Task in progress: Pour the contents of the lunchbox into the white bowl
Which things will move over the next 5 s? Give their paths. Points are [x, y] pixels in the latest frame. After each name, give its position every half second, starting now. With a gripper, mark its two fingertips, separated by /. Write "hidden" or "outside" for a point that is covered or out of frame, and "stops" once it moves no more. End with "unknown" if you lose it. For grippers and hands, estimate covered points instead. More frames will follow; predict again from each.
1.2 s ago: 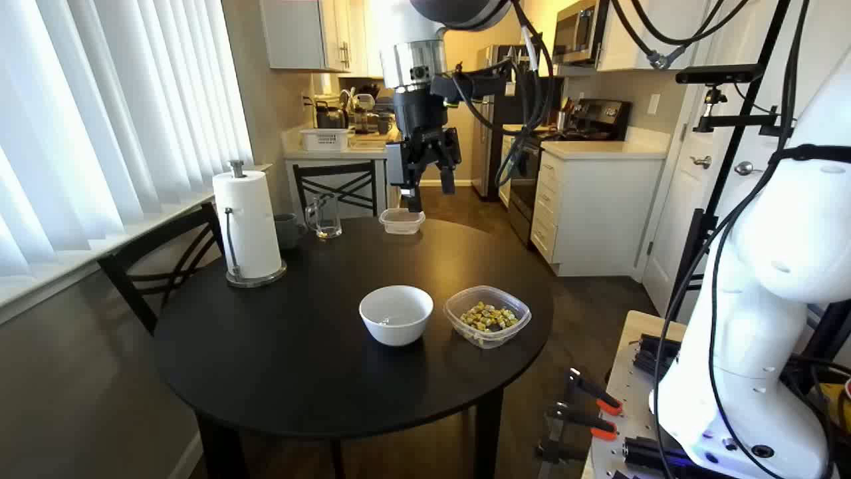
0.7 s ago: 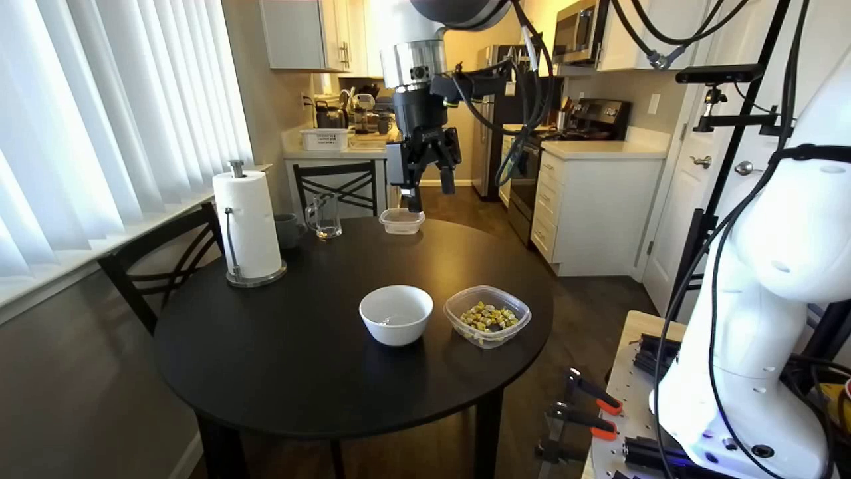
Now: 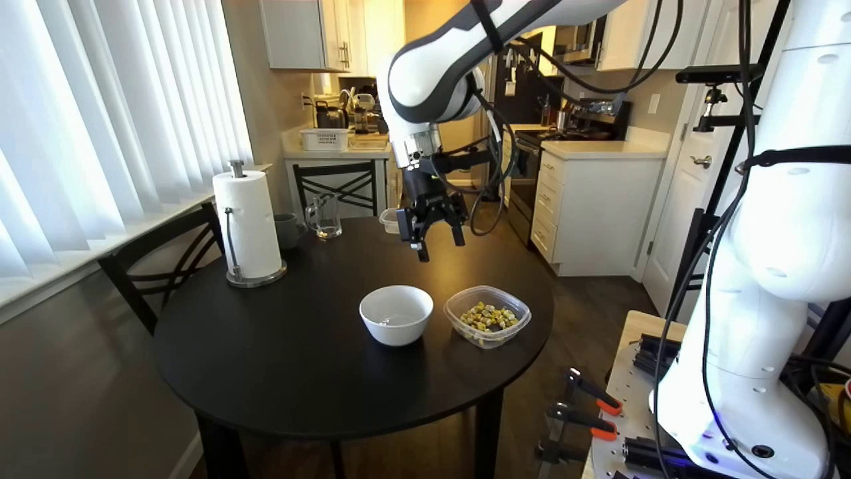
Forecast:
clear plastic lunchbox: [487, 315] [487, 315] [487, 315] [487, 315] [487, 315] [487, 315] [487, 316] [488, 317] [487, 313] [489, 299] [477, 281]
pile of small yellow pieces: [488, 318] [488, 318] [488, 318] [488, 318] [488, 318] [488, 318] [488, 318] [488, 318] [487, 314] [487, 301] [476, 287]
gripper: [459, 245]/[427, 260] [459, 263]/[425, 278] [458, 262]/[424, 277] [465, 287]/[434, 301] [475, 289]/[446, 302] [476, 293]/[448, 307] [468, 303]/[441, 319] [459, 310]/[438, 320] [454, 316]/[446, 319] [457, 299]/[454, 300] [455, 266]/[453, 266]

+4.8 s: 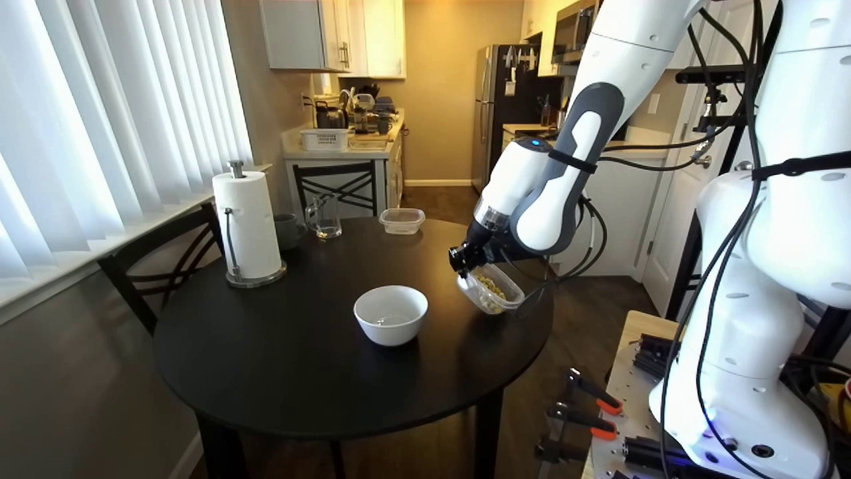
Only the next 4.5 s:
clear plastic lunchbox: [489, 287] [459, 271] [429, 255] [392, 249] [394, 255] [386, 257] [371, 258] [368, 255] [366, 250] [364, 247]
pile of small yellow pieces: [488, 291] [459, 279] [429, 267] [395, 261] [395, 268] [387, 274] [373, 279] [378, 291] [390, 313] [391, 317]
gripper: [461, 276]/[459, 276] [443, 261]/[441, 261] [406, 238]/[404, 238] [368, 224]/[366, 224] [373, 229]/[371, 229] [369, 227]/[367, 226] [355, 228]/[354, 226] [358, 221]/[357, 219] [360, 214]/[360, 212] [361, 209]/[361, 207]

